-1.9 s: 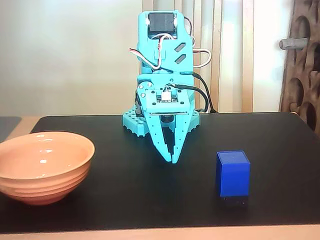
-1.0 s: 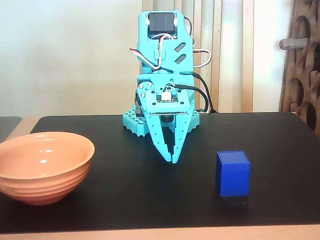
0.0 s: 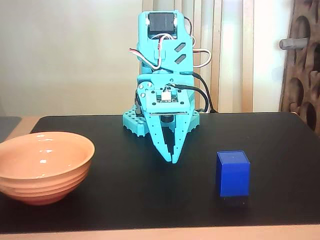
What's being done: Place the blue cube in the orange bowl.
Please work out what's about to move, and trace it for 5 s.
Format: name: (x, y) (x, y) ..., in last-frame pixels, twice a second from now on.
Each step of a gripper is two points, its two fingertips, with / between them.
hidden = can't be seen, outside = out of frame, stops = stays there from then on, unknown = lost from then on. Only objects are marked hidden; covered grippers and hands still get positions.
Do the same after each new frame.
gripper: (172, 162)/(172, 162) (171, 162)/(171, 162) (171, 163)/(171, 163) (171, 162)/(171, 162) (171, 165)/(132, 166) (171, 163)/(129, 164) (173, 150)/(126, 151) (204, 129)/(154, 134) (225, 125)/(175, 134) (238, 143)/(189, 152) (267, 140)/(222, 152)

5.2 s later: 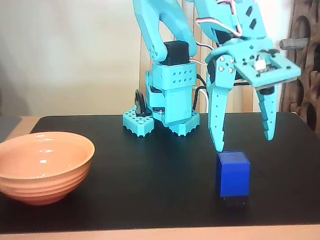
blue cube: (233, 173) (233, 173) (233, 173) (233, 173) (232, 173) (230, 173) (230, 173) (231, 172) (236, 159) (217, 136) (181, 111)
gripper: (270, 143)/(225, 156) (265, 153)/(219, 164) (266, 165)/(219, 175) (254, 171)/(207, 179) (252, 172)/(205, 180) (245, 176)/(200, 183) (245, 177)/(219, 181) (245, 177)/(219, 181) (251, 165)/(223, 171) (257, 137)/(228, 145) (224, 121)/(193, 128)

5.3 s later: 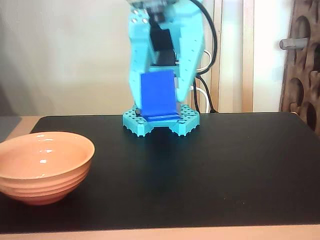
blue cube: (159, 95) (94, 82) (41, 79) (25, 89) (31, 127) (33, 153) (30, 161) (31, 162) (42, 163) stops
gripper: (180, 105)/(147, 110) (114, 92)/(82, 93) (56, 90)/(30, 88) (37, 100)/(16, 96) (41, 142)/(20, 136) (44, 166)/(23, 159) (40, 173)/(21, 165) (40, 173)/(21, 165) (40, 173)/(16, 162) (43, 151)/(12, 142) (99, 114)/(55, 112)

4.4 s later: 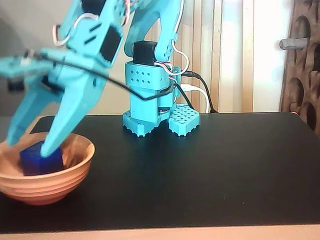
gripper: (40, 159)/(10, 149) (81, 120)/(40, 116) (154, 103)/(106, 105) (194, 108)/(148, 112) (206, 116)/(163, 121) (188, 153)/(148, 156) (184, 163)/(144, 166) (178, 164)/(140, 166) (178, 164)/(167, 164) (177, 162)/(177, 162) (178, 162)/(178, 162)

